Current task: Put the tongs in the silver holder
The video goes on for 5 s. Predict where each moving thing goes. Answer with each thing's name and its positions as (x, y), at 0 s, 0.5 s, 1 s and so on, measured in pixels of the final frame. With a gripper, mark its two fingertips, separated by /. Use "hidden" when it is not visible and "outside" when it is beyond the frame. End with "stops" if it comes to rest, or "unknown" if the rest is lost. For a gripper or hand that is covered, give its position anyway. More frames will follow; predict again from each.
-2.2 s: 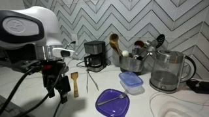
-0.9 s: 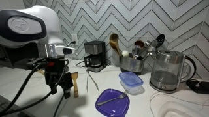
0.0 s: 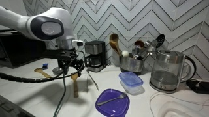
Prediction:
gripper: (80, 76)/(67, 74) (81, 75)/(69, 74) (82, 74)/(69, 73) (84, 74)/(72, 74) (87, 76)/(75, 76) (87, 77)/(79, 77) (86, 77)/(83, 77) (88, 78)/(85, 78) (89, 78)/(86, 78) (89, 78)/(87, 78) (88, 79)/(87, 79)

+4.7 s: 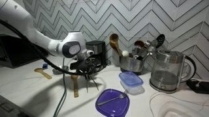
metal tongs: (91, 82) (90, 82) (92, 81) (96, 76) (100, 69) (101, 64) (107, 57) (115, 52) (121, 50) (122, 48) (120, 46)
gripper: (89, 78)/(86, 79) (88, 78)/(87, 78) (89, 76)/(89, 76) (93, 72)/(93, 72) (94, 66)/(94, 66) (94, 59)/(94, 59) (97, 56)/(97, 56) (102, 43)/(101, 43) (109, 38)/(108, 38) (115, 38)/(115, 38) (115, 40)/(114, 40)

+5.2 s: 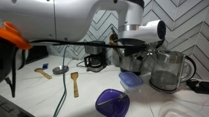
metal tongs: (119, 45) (119, 46) (120, 48) (121, 50) (122, 54) (123, 57) stops
gripper: (115, 41)/(114, 41) (117, 44)/(116, 44) (117, 46)/(117, 46) (118, 48)/(118, 48) (119, 50)/(119, 50) (121, 48)/(116, 49) (123, 44)/(114, 45) (124, 39)/(113, 39) (124, 39)/(112, 40) (123, 43)/(109, 44) (113, 44)/(99, 45)

